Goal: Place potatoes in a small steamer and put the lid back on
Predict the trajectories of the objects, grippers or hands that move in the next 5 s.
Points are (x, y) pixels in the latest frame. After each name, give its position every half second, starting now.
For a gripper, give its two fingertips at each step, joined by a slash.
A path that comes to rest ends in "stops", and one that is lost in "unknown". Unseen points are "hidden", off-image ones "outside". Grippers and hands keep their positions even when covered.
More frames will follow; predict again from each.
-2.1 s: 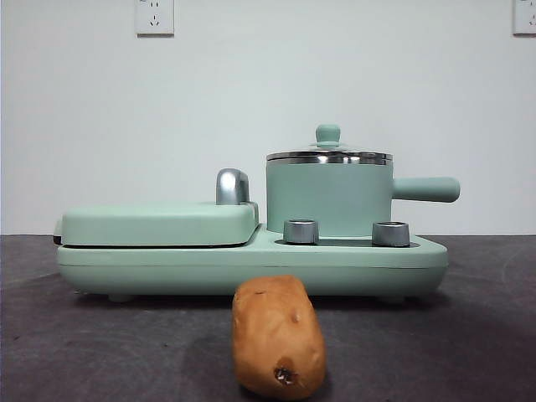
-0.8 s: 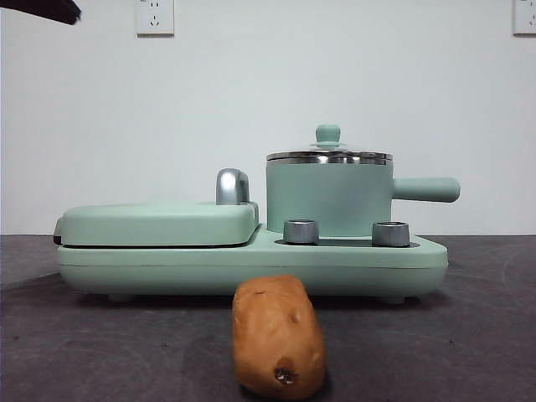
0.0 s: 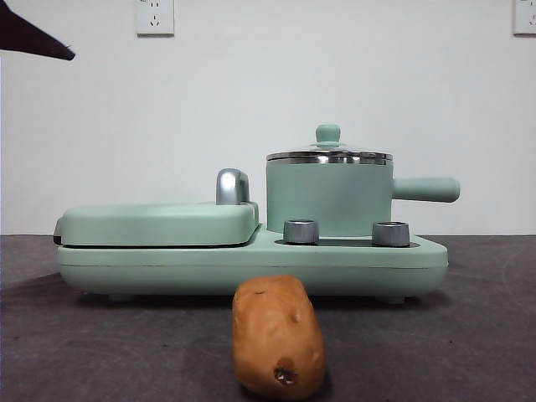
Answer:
glass lid with green knob: (329, 148) (329, 148) (329, 148) (329, 148) (329, 148) (329, 148) (329, 148) (329, 148) (329, 148) (320, 134) (239, 109)
left gripper: (74, 57)/(105, 0) (131, 74)/(178, 1) (227, 94)/(283, 42) (285, 123)/(346, 101) (304, 134)/(355, 123) (317, 135)/(350, 128) (319, 133)/(340, 129) (281, 37)/(288, 35) (305, 103)/(332, 98) (308, 123)/(338, 117) (228, 94)/(254, 91)

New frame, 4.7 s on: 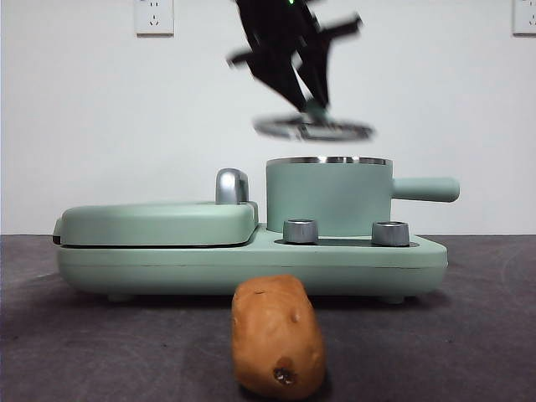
glass lid with green knob: (314, 125) (191, 99) (91, 85) (85, 96) (85, 92) (88, 90) (90, 90) (90, 90) (91, 89) (95, 89) (140, 90)
orange-brown potato: (278, 338) (278, 338) (278, 338) (278, 338) (286, 338) (301, 279) (315, 142) (318, 128) hidden hidden hidden
left gripper: (304, 111)/(327, 108) (180, 83)/(207, 81) (79, 68)/(109, 66) (72, 79)/(104, 76) (73, 75)/(105, 72) (76, 74)/(107, 70) (77, 73)/(108, 70) (77, 73)/(108, 70) (78, 72)/(109, 69) (82, 72)/(113, 68) (127, 72)/(155, 69)
right gripper: outside outside outside (307, 126)/(411, 179) (236, 287)/(337, 291) (257, 276)/(322, 258) (285, 143)/(333, 127) (297, 130)/(334, 118) (299, 153)/(337, 147) (295, 160)/(342, 161) (313, 61)/(379, 75)

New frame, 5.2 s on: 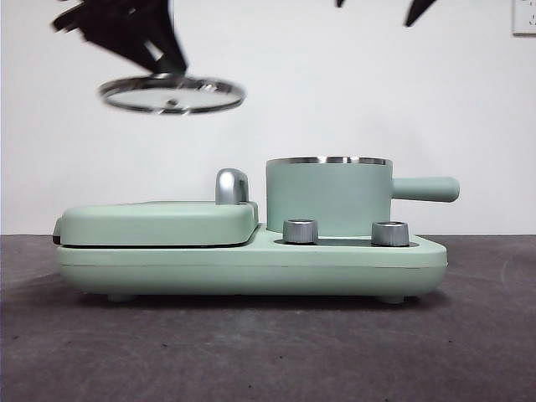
glass lid with green knob: (172, 90) (248, 88) (295, 96) (323, 112) (331, 133) (329, 145) (329, 147) (331, 144) (329, 148) stops
left gripper: (159, 73)/(186, 71) (233, 74)/(259, 69) (280, 84)/(305, 76) (307, 100)/(332, 93) (317, 122)/(341, 117) (316, 137)/(340, 133) (317, 140)/(341, 136) (319, 136)/(343, 133) (316, 142)/(340, 138) (314, 143)/(346, 140) (200, 34)/(244, 16)

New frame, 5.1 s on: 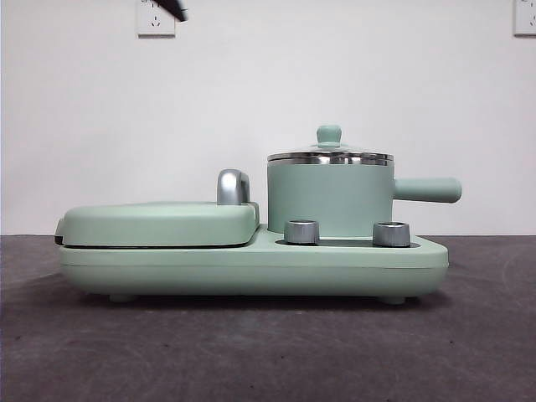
left gripper: (185, 20)/(230, 0) (45, 20)/(80, 0) outside outside outside outside outside outside outside outside outside

